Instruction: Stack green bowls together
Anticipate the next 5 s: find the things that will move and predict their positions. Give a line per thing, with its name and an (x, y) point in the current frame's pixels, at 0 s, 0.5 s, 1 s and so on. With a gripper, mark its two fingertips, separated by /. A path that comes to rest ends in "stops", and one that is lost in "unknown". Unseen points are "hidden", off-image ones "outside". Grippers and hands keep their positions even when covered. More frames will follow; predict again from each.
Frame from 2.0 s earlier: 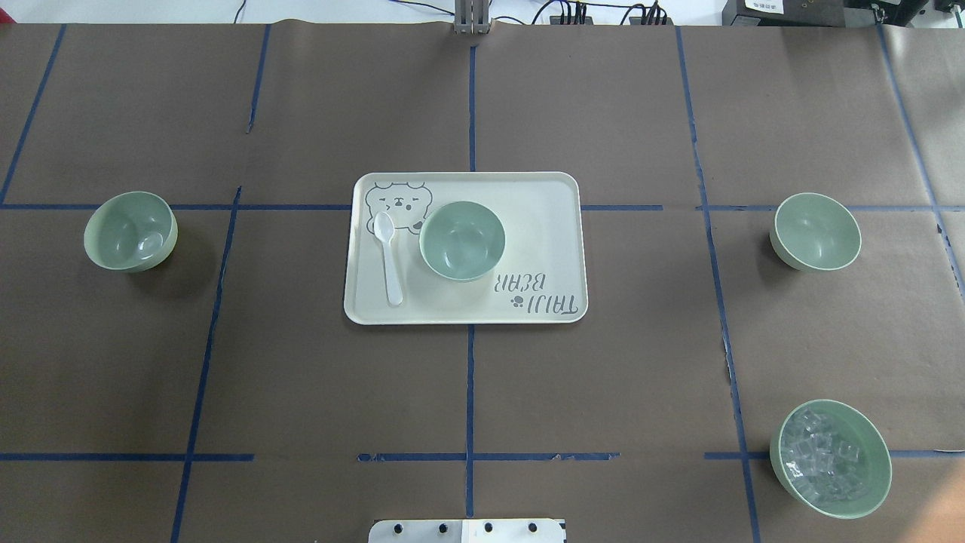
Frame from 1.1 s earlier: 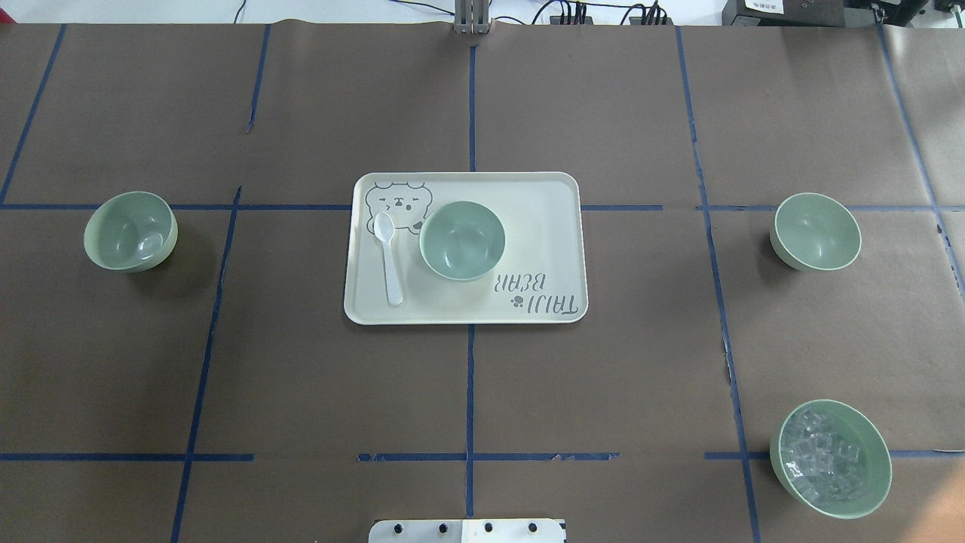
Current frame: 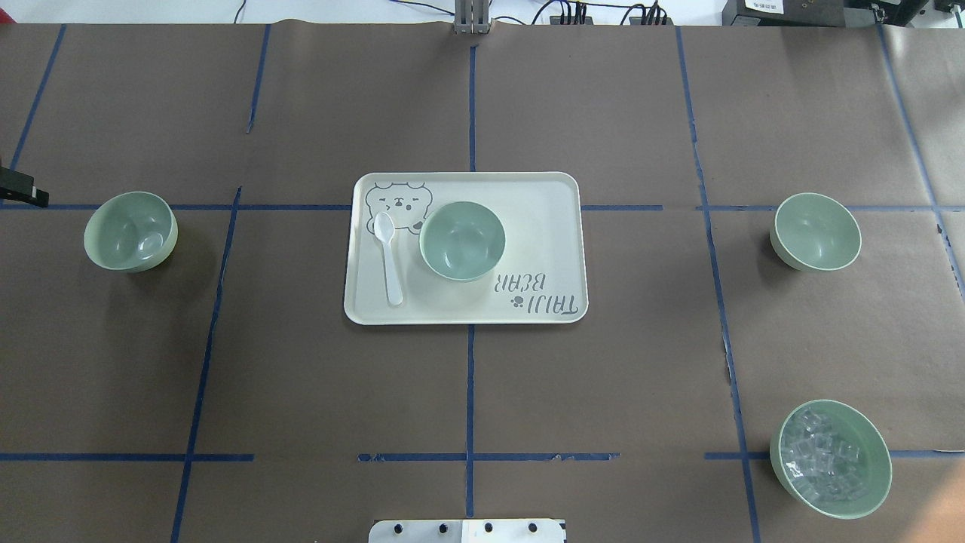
pale green bowl: (130, 231) (130, 231) (132, 231) (139, 219) (149, 193) (162, 170) (176, 152) (190, 140) (252, 129) (344, 153) (390, 179)
pale green bowl: (816, 232) (816, 232) (816, 232) (816, 232) (816, 232) (816, 232) (816, 232) (814, 232) (806, 222) (799, 200) (785, 183)
robot's left gripper: (9, 213)/(62, 207) (61, 233)/(112, 226) (83, 235)/(122, 230) (105, 236)/(108, 236) (105, 223)/(107, 222) (132, 181)/(134, 179) (141, 171)/(144, 170) (153, 160)/(156, 159) (214, 146)/(217, 145) (323, 184)/(326, 183) (383, 222)/(385, 221)
robot's right gripper: outside outside outside outside (882, 185)/(938, 191) (844, 220)/(895, 223) (830, 235)/(877, 236) (840, 238)/(850, 238) (836, 227)/(838, 227) (822, 202)/(824, 202) (803, 181)/(805, 182)

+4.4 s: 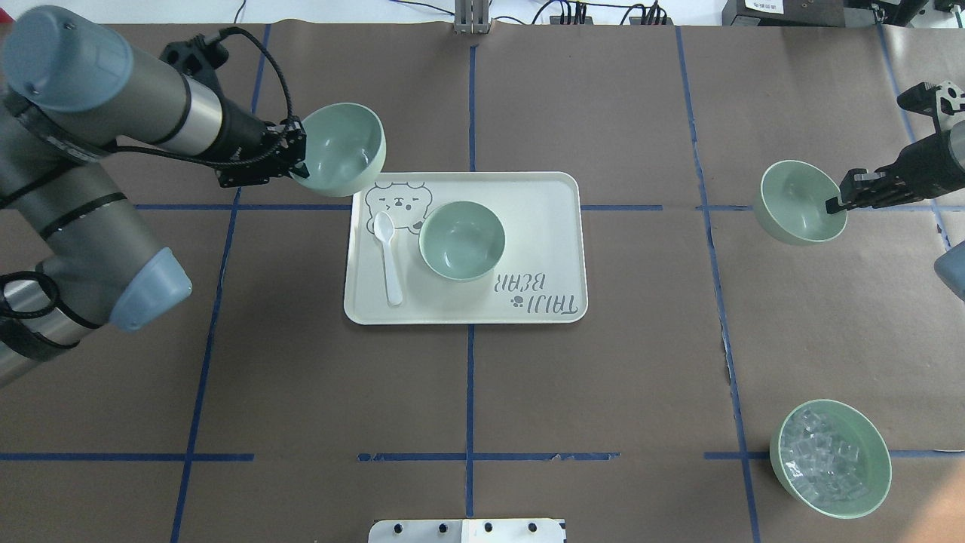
pale green bowl: (338, 149) (384, 176) (429, 202) (457, 221) (460, 231) stops
pale green bowl: (801, 202) (787, 185) (774, 168) (766, 158) (765, 158) (723, 153) (611, 164) (510, 197) (491, 207) (472, 216) (460, 225)
robot's left gripper: (311, 178)/(313, 176) (377, 220)/(380, 218) (405, 230)/(408, 229) (418, 237)/(420, 236) (402, 243)/(432, 230) (373, 222)/(430, 205) (305, 170)/(367, 160) (238, 136)/(302, 134) (186, 112)/(251, 115) (176, 113)/(241, 116) (175, 113)/(241, 116)
robot's right gripper: (825, 205)/(827, 206) (805, 184)/(807, 185) (795, 172)/(797, 173) (794, 171)/(796, 172) (793, 171)/(795, 172) (753, 164)/(755, 165) (641, 175)/(644, 176) (538, 212)/(541, 212) (500, 230)/(502, 231) stops

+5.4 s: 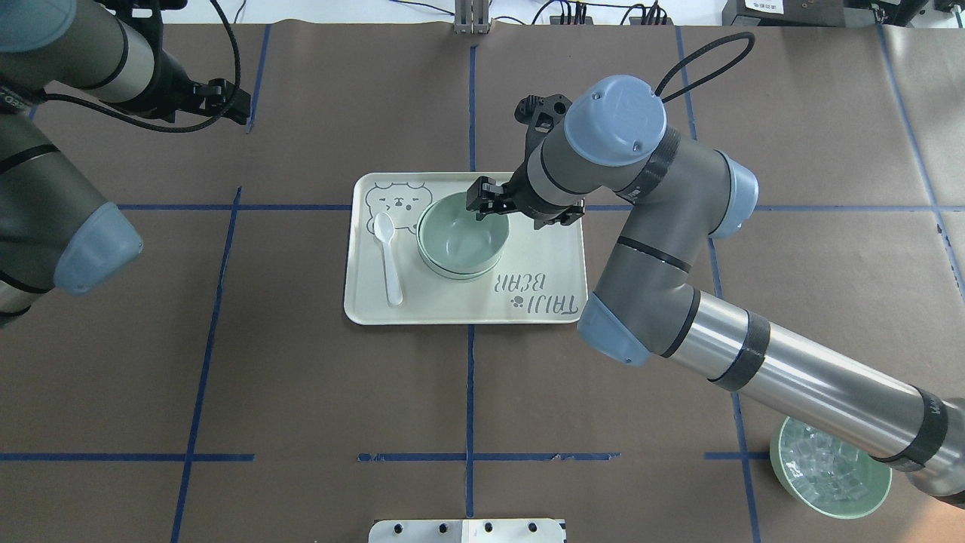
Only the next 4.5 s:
robot's left gripper: (175, 114)/(241, 117) (146, 120)/(211, 126) (21, 101)/(86, 117) outside outside outside outside outside stops
robot's right gripper: (484, 214)/(533, 222) (561, 196)/(621, 198) (701, 186)/(759, 178) (892, 194)/(947, 179) outside outside outside stops

